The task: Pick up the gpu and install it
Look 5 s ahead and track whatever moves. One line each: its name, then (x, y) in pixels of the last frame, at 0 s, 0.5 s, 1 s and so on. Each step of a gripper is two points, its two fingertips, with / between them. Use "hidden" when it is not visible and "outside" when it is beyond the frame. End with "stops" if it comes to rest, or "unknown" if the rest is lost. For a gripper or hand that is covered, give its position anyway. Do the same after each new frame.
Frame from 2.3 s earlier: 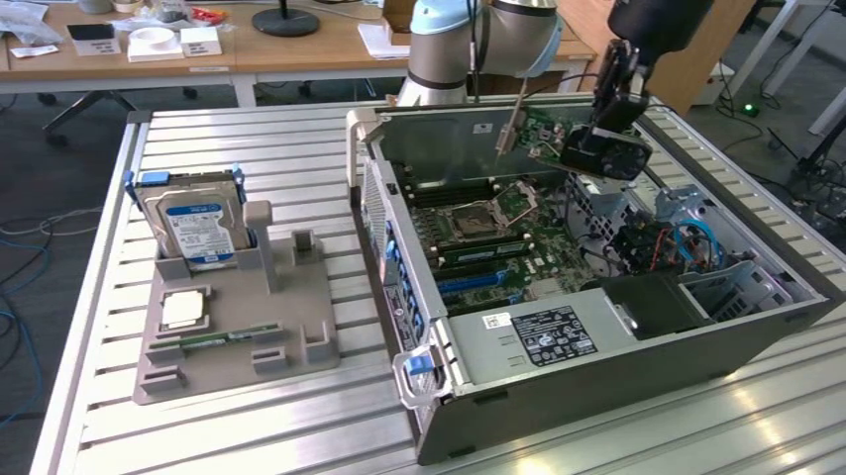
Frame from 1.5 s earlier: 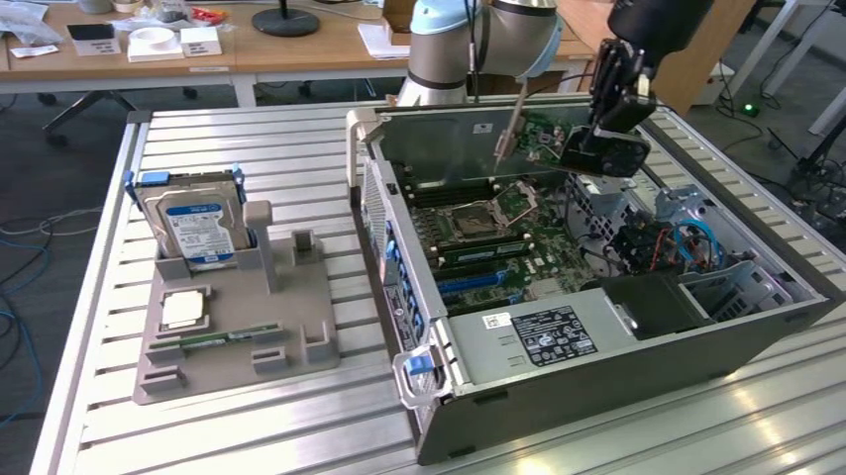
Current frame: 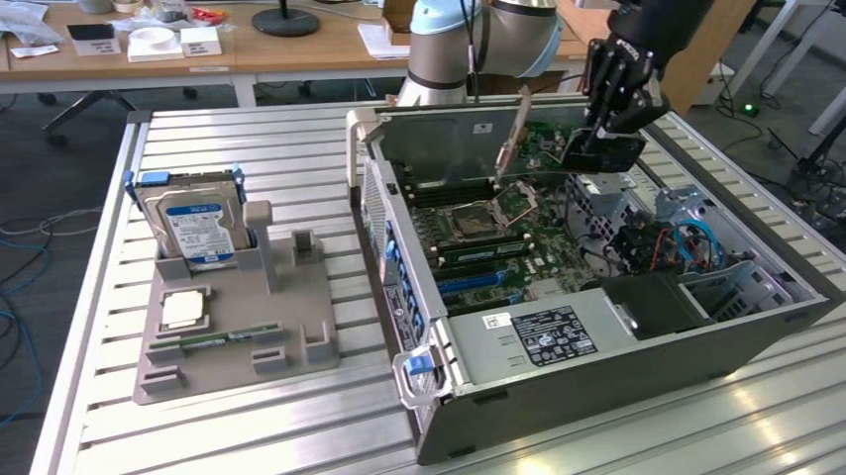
green graphics card with black cooler: (572, 144) (572, 145) (571, 147) (571, 148) (571, 149) (571, 150) (569, 152) (567, 153) (565, 155) stops
gripper: (585, 142)/(590, 152) (584, 143)/(590, 152) (584, 143)/(591, 152) (583, 144)/(591, 153) (583, 144)/(591, 153) (582, 144)/(591, 153) (581, 145)/(589, 154) (575, 149)/(583, 158) (575, 149)/(582, 158) (574, 151)/(581, 160) (572, 156)/(579, 165)

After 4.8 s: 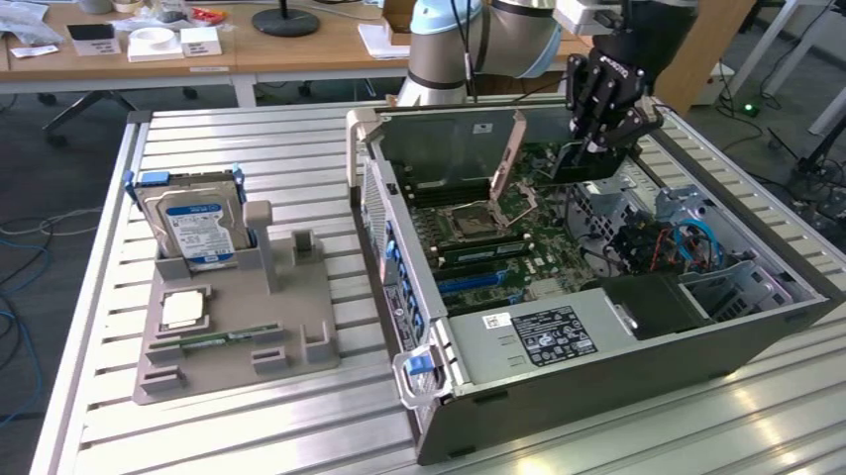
green graphics card with black cooler: (560, 160) (560, 161) (560, 161) (560, 162) (559, 165) (557, 168) (555, 172) (553, 175) stops
gripper: (573, 154)/(580, 163) (571, 157)/(578, 166) (571, 158)/(578, 167) (570, 158)/(578, 168) (570, 160)/(577, 169) (569, 161)/(576, 171) (567, 166)/(574, 175) (565, 169)/(572, 178) stops

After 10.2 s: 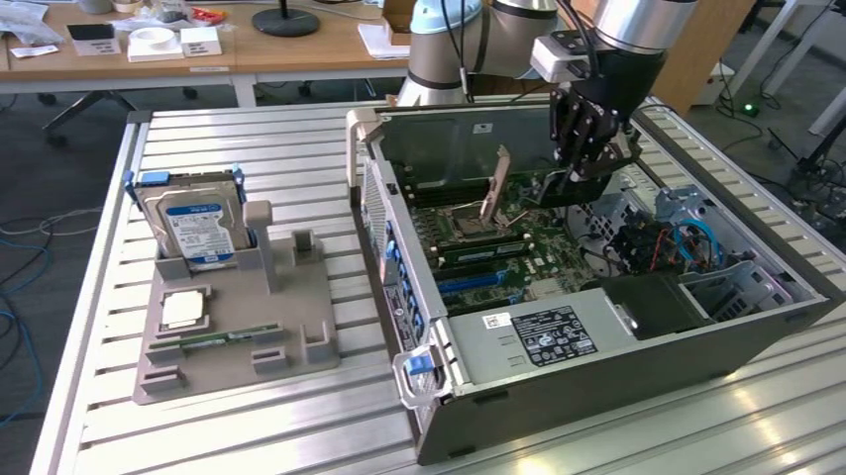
green graphics card with black cooler: (543, 189) (542, 190) (541, 192) (537, 195) (535, 198) (533, 202) (532, 205) (532, 208) (531, 210) stops
gripper: (558, 182)/(564, 191) (556, 182)/(563, 191) (555, 184)/(561, 193) (553, 185)/(559, 195) (551, 189)/(557, 198) (548, 194)/(555, 203) (547, 196)/(553, 205) (547, 198)/(553, 207) stops

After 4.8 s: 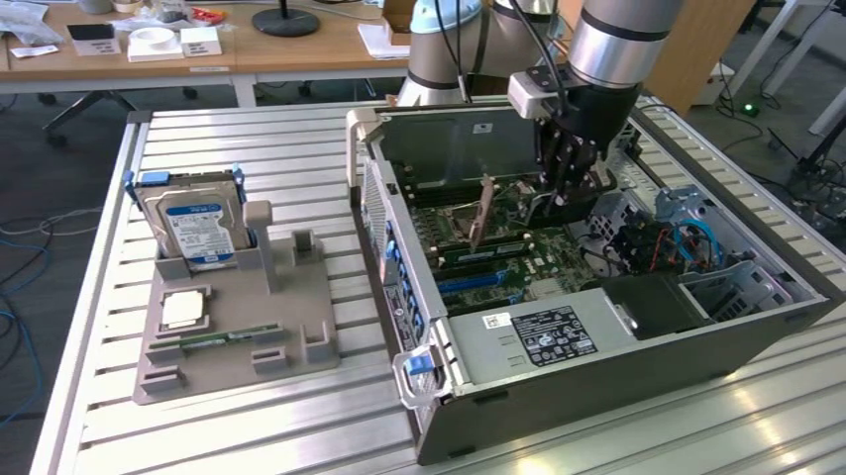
green graphics card with black cooler: (529, 214) (528, 215) (526, 217) (524, 219) (520, 222) (515, 226) (511, 230) (509, 233) (505, 235) (502, 238) (499, 241)
gripper: (545, 204)/(551, 213) (544, 204)/(550, 214) (543, 208)/(549, 217) (541, 210)/(547, 220) (537, 212)/(543, 221) (533, 215)/(538, 225) (528, 220)/(534, 230) (525, 223)/(530, 233) (523, 225)/(529, 234) (520, 227)/(525, 236) (517, 229)/(523, 239)

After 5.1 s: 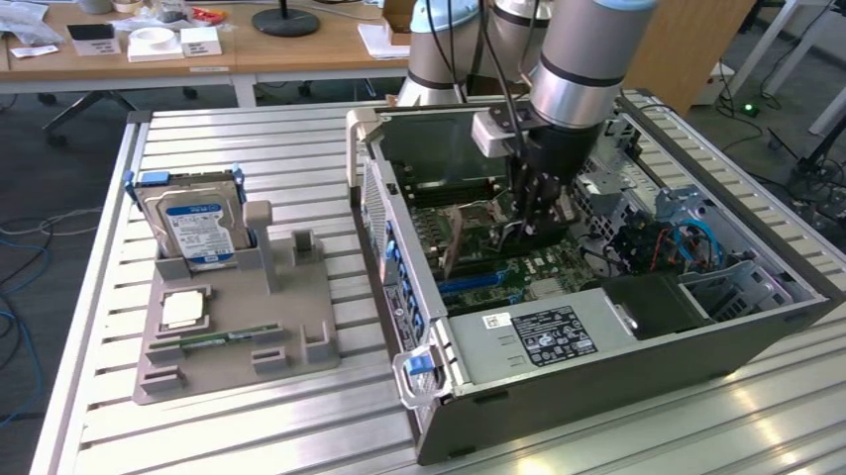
green graphics card with black cooler: (498, 241) (494, 245) (489, 247) (485, 249) (482, 252) (479, 254) (476, 256) (474, 257) stops
gripper: (517, 230)/(523, 240) (514, 233)/(519, 243) (508, 235)/(513, 245) (503, 237)/(508, 247) (500, 239)/(505, 249) (496, 240)/(501, 250) (494, 243)/(499, 253) (491, 245)/(496, 255) stops

